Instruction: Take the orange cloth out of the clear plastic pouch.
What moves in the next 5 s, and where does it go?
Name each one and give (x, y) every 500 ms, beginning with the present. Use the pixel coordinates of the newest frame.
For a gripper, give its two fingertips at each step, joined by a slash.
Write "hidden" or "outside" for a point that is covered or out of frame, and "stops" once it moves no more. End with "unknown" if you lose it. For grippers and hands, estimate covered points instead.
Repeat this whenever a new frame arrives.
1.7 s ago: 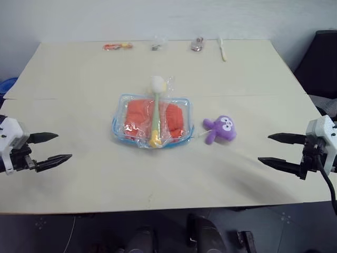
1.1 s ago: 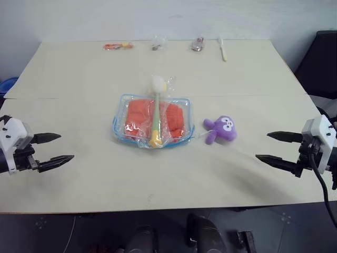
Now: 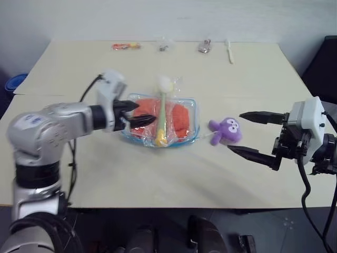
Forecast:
green and yellow brush in plastic wrap: (163, 112) (167, 113) (148, 108) (59, 106) (13, 137) (11, 137) (10, 137) (11, 137) (11, 137) (14, 137) (15, 137)
clear plastic pouch with blue trim: (160, 121) (160, 121) (158, 120) (153, 118) (156, 117) (155, 117) (155, 117) (155, 118) (155, 125) (155, 130) (152, 124)
orange cloth: (160, 120) (160, 120) (158, 120) (153, 118) (156, 117) (155, 117) (155, 117) (155, 118) (154, 125) (155, 130) (153, 123)
purple plush toy: (226, 131) (226, 131) (223, 131) (213, 133) (216, 134) (215, 134) (215, 134) (215, 134) (213, 136) (212, 140) (212, 141)
left gripper: (140, 105)/(156, 118) (156, 115)/(164, 123) (148, 119)/(149, 123) (67, 117)/(67, 121) (28, 143)/(29, 147) (70, 130)/(68, 141) (111, 116)/(107, 135) (125, 117)/(122, 131) (122, 134)/(123, 137) (127, 136)/(126, 145) (129, 127)/(128, 143)
right gripper: (239, 115)/(227, 146) (234, 114)/(221, 145) (226, 113)/(213, 145) (210, 117)/(202, 150) (197, 119)/(195, 151) (204, 119)/(198, 151) (211, 119)/(201, 150) (214, 120)/(203, 151) (214, 126)/(203, 156) (214, 130)/(204, 161) (214, 129)/(204, 160)

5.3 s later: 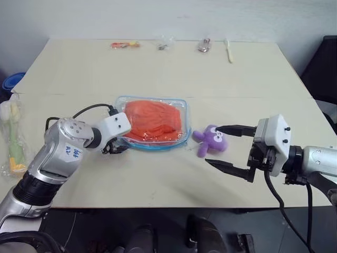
clear plastic pouch with blue trim: (152, 123) (149, 123) (148, 123) (146, 124) (146, 124) (145, 124) (145, 124) (145, 124) (145, 124) (144, 124) (140, 125)
orange cloth: (152, 123) (150, 123) (149, 123) (148, 123) (148, 123) (147, 123) (147, 123) (147, 123) (147, 123) (146, 124) (142, 124)
purple plush toy: (212, 141) (210, 140) (209, 141) (208, 148) (203, 157) (200, 158) (202, 157) (203, 157) (197, 159) (175, 163) (170, 165)
left gripper: (129, 133)/(128, 148) (117, 128)/(122, 147) (130, 124)/(126, 150) (135, 125)/(131, 151) (140, 126)/(136, 151) (142, 124)/(136, 149) (144, 122)/(139, 148) (145, 122)/(140, 148) (145, 122)/(140, 148) (147, 122)/(142, 147) (151, 120)/(145, 145)
right gripper: (215, 129)/(205, 159) (221, 135)/(213, 161) (215, 138)/(211, 154) (214, 151)/(214, 156) (209, 160)/(206, 166) (203, 159)/(193, 172) (211, 147)/(201, 162) (214, 142)/(204, 156) (203, 151)/(199, 156) (183, 157)/(180, 160) (179, 160)/(175, 163)

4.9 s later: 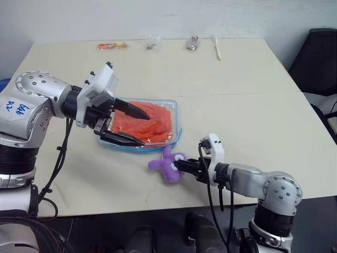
purple plush toy: (169, 165) (174, 167) (178, 166) (179, 166) (179, 166) (179, 167) (179, 167) (179, 167) (176, 166) (172, 166) (168, 165)
left gripper: (150, 119)/(145, 144) (153, 125)/(147, 151) (155, 142)/(151, 166) (154, 136)/(152, 162) (153, 134)/(151, 159) (152, 132)/(151, 157) (155, 131)/(152, 157) (171, 146)/(161, 169) (178, 156)/(167, 174) (173, 161)/(166, 173) (167, 167)/(166, 171)
right gripper: (177, 160)/(173, 163) (189, 158)/(180, 163) (194, 123)/(189, 143) (185, 124)/(185, 144) (180, 128)/(182, 141) (177, 132)/(179, 140) (173, 137)/(176, 141) (174, 136)/(177, 139) stops

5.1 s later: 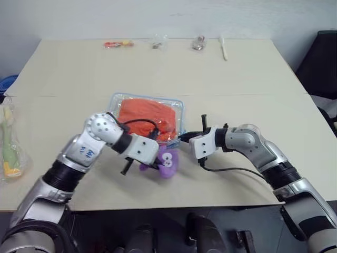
green and yellow brush in plastic wrap: (7, 141) (7, 141) (7, 141) (7, 141) (15, 135) (15, 135) (14, 136) stops
clear plastic pouch with blue trim: (145, 121) (156, 121) (157, 125) (154, 127) (157, 128) (158, 128) (164, 124) (174, 122) (179, 121) (181, 121) (183, 119)
orange cloth: (146, 121) (157, 121) (159, 126) (155, 128) (159, 128) (159, 128) (163, 124) (175, 122) (180, 121) (182, 120) (183, 118)
purple plush toy: (162, 162) (127, 157) (88, 147) (98, 151) (107, 150) (107, 150) (111, 150) (119, 146) (123, 144) (126, 143) (128, 142)
left gripper: (162, 163)/(159, 169) (128, 157)/(125, 163) (83, 144)/(82, 151) (90, 145)/(90, 166) (113, 106)/(110, 137) (134, 120)/(125, 142) (139, 118)/(133, 137) (151, 122)/(150, 130) (157, 122)/(158, 126) (160, 121)/(161, 124) (162, 120)/(163, 123)
right gripper: (178, 137)/(180, 139) (191, 134)/(193, 137) (195, 139)/(197, 142) (200, 135)/(202, 153) (207, 137)/(203, 168) (205, 130)/(192, 158) (202, 138)/(189, 166) (201, 143)/(191, 162) (194, 143)/(190, 153) (187, 134)/(184, 144) (184, 129)/(179, 142)

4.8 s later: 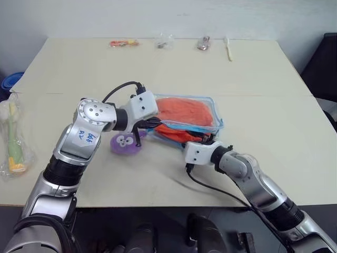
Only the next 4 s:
clear plastic pouch with blue trim: (182, 120) (184, 117) (182, 116) (181, 116) (187, 116) (196, 116) (199, 113) (185, 105) (185, 106)
orange cloth: (183, 120) (183, 116) (180, 115) (180, 115) (182, 124) (185, 138) (189, 148) (231, 144) (282, 120)
purple plush toy: (127, 142) (130, 141) (130, 141) (131, 141) (134, 141) (137, 139) (141, 137) (137, 131) (136, 131)
left gripper: (161, 120)/(162, 123) (165, 119)/(166, 122) (165, 119)/(166, 122) (165, 118)/(166, 121) (168, 119)/(169, 122) (170, 121)/(171, 123) (169, 115)/(170, 118) (155, 112)/(155, 114) (179, 116)/(177, 134)
right gripper: (185, 131)/(181, 144) (182, 126)/(176, 139) (176, 125)/(174, 135) (175, 126)/(174, 133) (179, 132)/(178, 137) (187, 139)/(187, 145) (198, 142)/(199, 150) (238, 120)/(236, 129) (287, 110)/(287, 116)

